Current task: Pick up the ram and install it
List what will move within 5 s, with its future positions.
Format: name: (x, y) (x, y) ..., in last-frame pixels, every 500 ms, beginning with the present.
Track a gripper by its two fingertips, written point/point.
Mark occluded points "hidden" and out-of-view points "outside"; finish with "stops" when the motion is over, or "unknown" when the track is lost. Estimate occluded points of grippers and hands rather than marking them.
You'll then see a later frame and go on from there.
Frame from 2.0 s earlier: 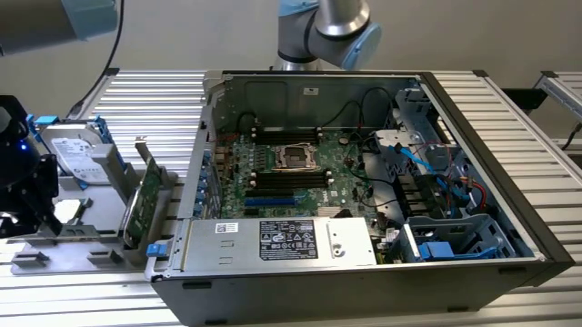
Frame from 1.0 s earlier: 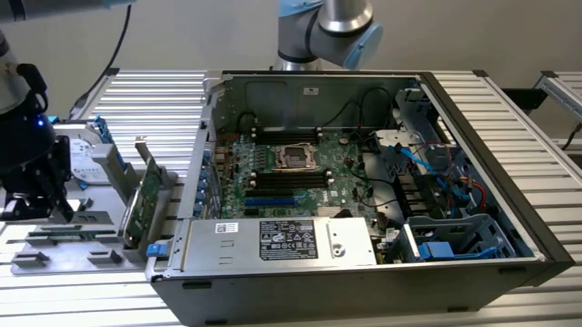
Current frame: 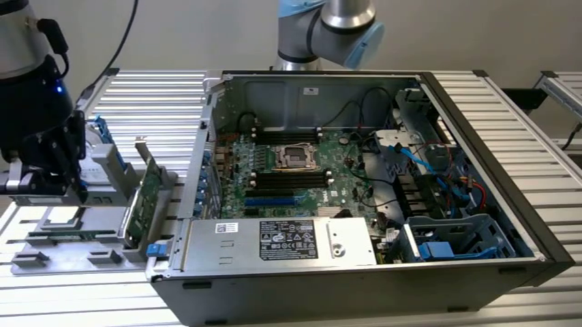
green RAM stick: (70, 198) (74, 185) (81, 174) (91, 163) (102, 157) (114, 152) (127, 147) (140, 144) (153, 140) (167, 137) (180, 134)
gripper: (75, 200)/(74, 202) (79, 185)/(78, 187) (88, 172)/(87, 175) (99, 163)/(98, 166) (111, 156)/(110, 159) (123, 151)/(122, 153) (135, 146)/(135, 149) (148, 143)/(147, 145) (162, 140)/(162, 142) (177, 137)/(176, 139) (191, 134)/(190, 136)

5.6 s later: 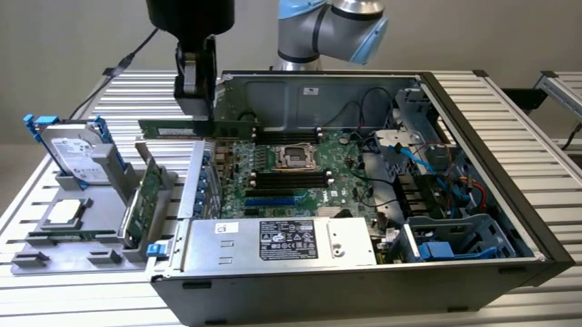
green RAM stick: (196, 130) (207, 125) (217, 120) (231, 116) (244, 111) (257, 107) (269, 104) (281, 102) (290, 100) (295, 100) (298, 101)
gripper: (203, 129)/(203, 131) (213, 124)/(213, 126) (224, 119)/(224, 120) (236, 114)/(236, 115) (249, 109)/(249, 111) (262, 106)/(263, 107) (275, 103)/(276, 104) (287, 100)/(288, 102) (296, 99)/(296, 100) (300, 97)/(301, 99) (303, 99)/(304, 101)

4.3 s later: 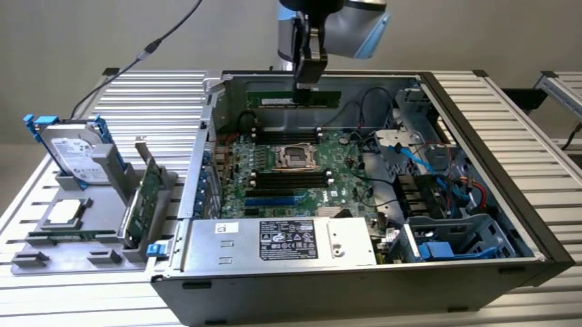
green RAM stick: (294, 100) (297, 101) (298, 103) (298, 105) (298, 106) (298, 106) (298, 106) (298, 107) (298, 111) (297, 118) (296, 125)
gripper: (298, 98)/(299, 99) (303, 98)/(303, 99) (303, 101)/(304, 103) (303, 103)/(303, 104) (302, 104)/(303, 106) (302, 104)/(303, 106) (302, 104)/(303, 106) (302, 104)/(303, 105) (302, 109)/(302, 110) (302, 117)/(302, 118) (302, 123)/(302, 125)

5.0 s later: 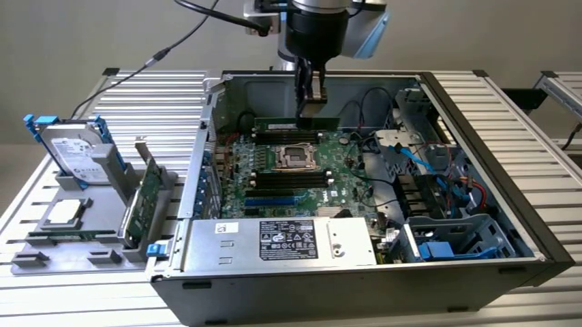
green RAM stick: (296, 125) (296, 134) (295, 145) (295, 150) (294, 154) (294, 159) (293, 163) (293, 166) (293, 170) stops
gripper: (302, 123)/(302, 125) (301, 128)/(301, 130) (299, 144)/(300, 145) (299, 149)/(299, 150) (299, 153)/(299, 155) (299, 157)/(299, 159) (298, 162)/(299, 163) (298, 165)/(298, 167) (298, 169)/(298, 170) stops

